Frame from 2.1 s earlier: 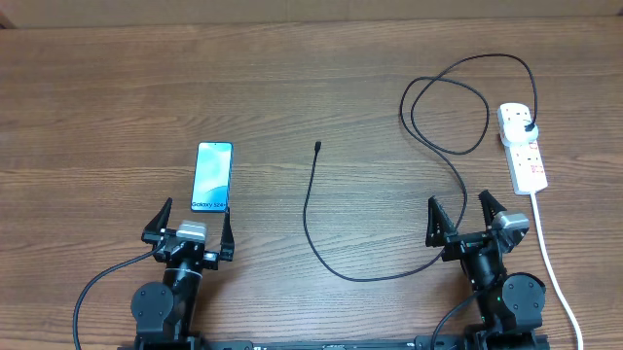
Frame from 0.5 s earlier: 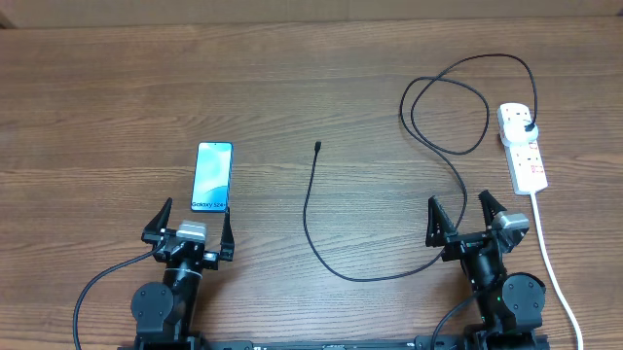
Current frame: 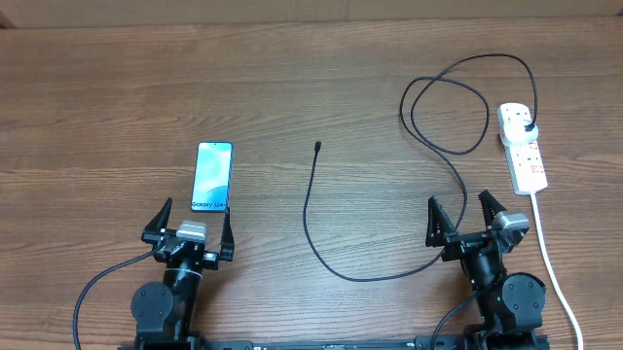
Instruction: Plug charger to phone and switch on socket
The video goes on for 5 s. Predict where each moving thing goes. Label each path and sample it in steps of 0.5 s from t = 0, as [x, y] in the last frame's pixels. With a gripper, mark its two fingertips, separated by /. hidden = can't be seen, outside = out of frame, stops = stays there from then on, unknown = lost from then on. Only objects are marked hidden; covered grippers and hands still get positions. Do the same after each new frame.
robot's left gripper: [173, 201]/[226, 209] [173, 201]/[226, 209] [169, 196]/[224, 203] [166, 193]/[222, 200] [158, 163]/[216, 169] [169, 127]/[223, 131] [181, 128]/[230, 130] [185, 141]/[232, 142] [187, 162]/[232, 162] [189, 171]/[232, 172] [196, 168]/[238, 172]

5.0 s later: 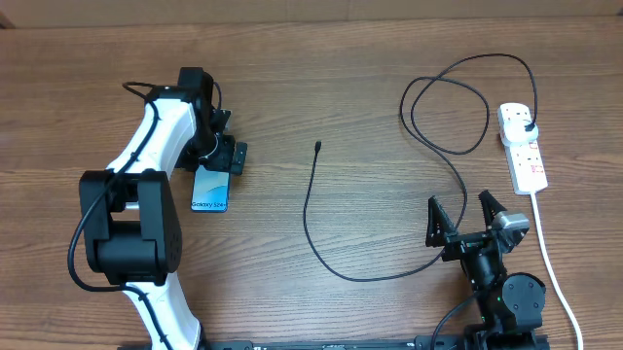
blue-screen smartphone: [212, 177] [212, 177] [212, 177] [212, 177] [216, 180] [220, 182] stops
robot's left gripper: [196, 168]/[239, 172] [193, 167]/[236, 171] [194, 176]/[235, 180] [195, 176]/[236, 179] [197, 182]/[234, 179] [206, 191]/[243, 179] [206, 191]/[240, 180] [204, 191]/[239, 177] [200, 189]/[237, 173] [200, 196]/[239, 178] [202, 200]/[240, 180]

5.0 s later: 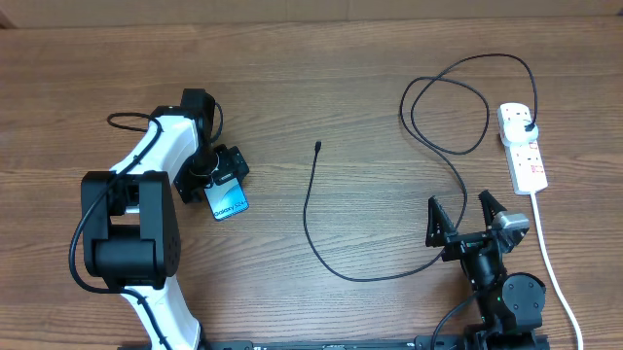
blue-screen smartphone: [221, 185] [221, 185] [219, 185] [222, 184] [229, 156] [256, 147] [272, 139] [287, 131] [291, 128] [291, 128] [283, 126]
robot's left gripper: [202, 200]/[240, 180] [202, 199]/[240, 178] [205, 193]/[234, 177] [208, 191]/[237, 175] [217, 164]/[245, 146] [253, 158]/[273, 132] [277, 151]/[289, 119] [287, 147]/[293, 110] [290, 144]/[294, 107] [290, 144]/[294, 107] [286, 142]/[290, 104]

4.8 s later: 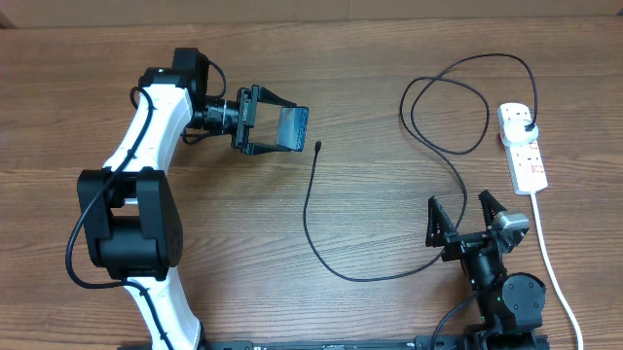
blue-screen smartphone: [291, 128] [272, 122] [269, 123] [268, 124] [260, 131] [240, 142] [229, 151] [226, 154] [230, 156] [250, 157] [267, 158]
robot's left gripper: [290, 144]/[294, 107] [272, 137]/[273, 99] [268, 138]/[270, 101] [267, 139]/[270, 102] [257, 147]/[264, 112] [232, 156]/[243, 125] [222, 167]/[236, 136] [220, 169]/[234, 139] [221, 171]/[235, 141] [248, 172]/[264, 143] [263, 171]/[274, 140]
robot's right gripper: [434, 199]/[481, 193] [434, 199]/[481, 193] [434, 199]/[481, 193] [432, 199]/[478, 193] [420, 209]/[463, 201] [407, 188]/[449, 192] [377, 149]/[410, 160] [337, 147]/[365, 158] [332, 148]/[359, 160] [324, 146]/[348, 159] [303, 152]/[324, 163]

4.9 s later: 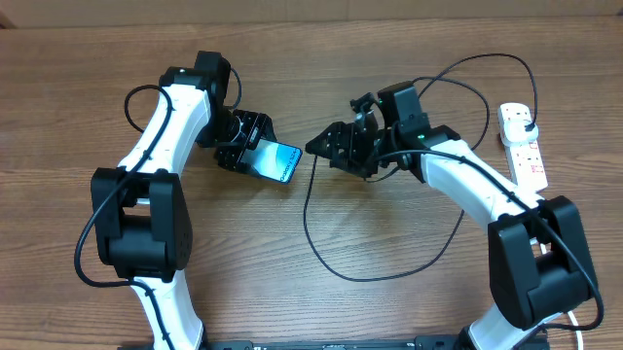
blue-screen smartphone: [266, 158] [273, 157] [280, 155] [283, 155] [284, 154] [286, 152] [295, 149] [332, 139] [357, 135] [382, 132] [391, 120]
robot's left gripper: [260, 173]/[272, 142] [276, 168]/[286, 137] [283, 170]/[294, 139] [287, 171]/[299, 140] [289, 169]/[300, 137] [289, 168]/[300, 137] [290, 173]/[306, 130] [303, 138]/[327, 105] [304, 122]/[331, 98] [307, 117]/[332, 96] [309, 110]/[333, 89]
robot's right gripper: [308, 150]/[329, 161] [289, 156]/[306, 165] [293, 154]/[307, 161] [296, 153]/[306, 158] [299, 154]/[303, 157] [301, 155]/[301, 155] [301, 152]/[301, 152] [335, 136]/[335, 136] [371, 129]/[371, 129] [406, 143]/[406, 143] [394, 108]/[394, 108]

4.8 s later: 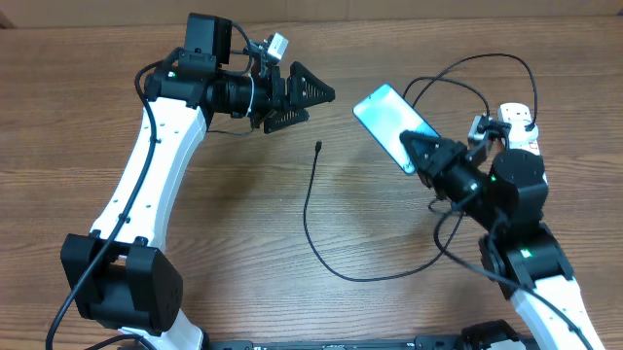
blue-screen smartphone: [397, 129] [383, 107] [369, 84] [361, 76] [357, 76] [356, 76] [354, 76] [353, 76] [353, 77] [351, 75] [330, 81]
robot's left gripper: [308, 114]/[333, 93] [311, 94]/[334, 66] [329, 77]/[347, 45] [344, 67]/[354, 47] [345, 67]/[351, 55] [348, 65]/[351, 58] [348, 64]/[351, 59] [348, 64]/[350, 59] [347, 63]/[350, 57] [349, 60]/[350, 58] [341, 65]/[341, 64]
robot's right gripper: [404, 134]/[404, 134] [365, 97]/[365, 97] [366, 89]/[366, 89] [362, 89]/[362, 89] [359, 89]/[359, 89] [358, 88]/[358, 88] [357, 88]/[357, 88] [356, 89]/[356, 89] [355, 89]/[355, 89] [356, 88]/[356, 88] [347, 97]/[345, 112]

